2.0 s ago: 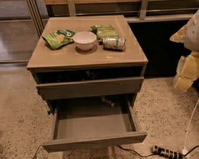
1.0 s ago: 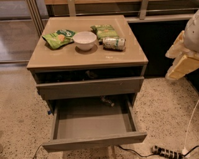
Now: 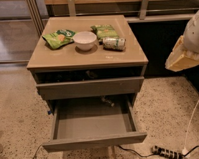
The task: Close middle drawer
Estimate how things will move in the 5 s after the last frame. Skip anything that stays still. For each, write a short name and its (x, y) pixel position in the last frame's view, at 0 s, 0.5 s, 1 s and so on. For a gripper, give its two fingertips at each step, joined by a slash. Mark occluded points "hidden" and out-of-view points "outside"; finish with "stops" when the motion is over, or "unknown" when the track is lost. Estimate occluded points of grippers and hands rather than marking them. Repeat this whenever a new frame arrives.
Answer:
robot gripper: (166, 64)/(167, 67) (158, 75)/(159, 79) (151, 87)/(152, 90) (145, 98)/(145, 102) (138, 110)/(139, 113) (132, 122)/(133, 125) (127, 128)/(127, 131) (125, 136)/(125, 139) (123, 144)/(123, 148) (123, 150)/(123, 153) (128, 151)/(127, 154)

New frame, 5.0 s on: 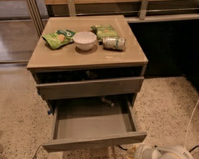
grey wooden drawer: (94, 121) (94, 121) (94, 121) (94, 121) (94, 121) (94, 121) (94, 121) (94, 121) (94, 121) (94, 119) (93, 116)
robot gripper: (128, 151)/(127, 154) (130, 151)/(128, 154) (130, 150)/(128, 153) (123, 148)/(121, 150) (118, 148)/(116, 150) (114, 147)/(112, 149) (111, 146)/(109, 148) (112, 142)/(109, 144) (111, 139)/(109, 141) (111, 137)/(108, 139) (110, 133)/(108, 135)

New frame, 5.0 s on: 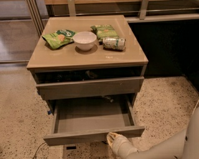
grey wooden drawer: (93, 116) (93, 111) (93, 110) (93, 108) (93, 107) (92, 104) (92, 102) (92, 101) (92, 101) (92, 100) (92, 99)
robot gripper: (110, 133)/(108, 135) (109, 127)/(106, 128) (108, 126)/(106, 128) (107, 124)/(104, 126) (106, 124)/(104, 125) (104, 120)/(102, 122) (103, 118)/(101, 120) (102, 117)/(100, 119) (101, 116)/(99, 118) (101, 115)/(99, 117) (99, 114)/(97, 116)

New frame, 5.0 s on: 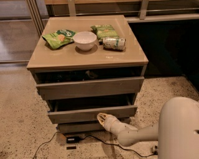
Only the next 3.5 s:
grey wooden drawer: (92, 99) (92, 98) (92, 98) (92, 96) stops
robot gripper: (99, 114)/(97, 116) (99, 113)/(97, 116) (99, 112)/(97, 114) (99, 110)/(97, 112) stops

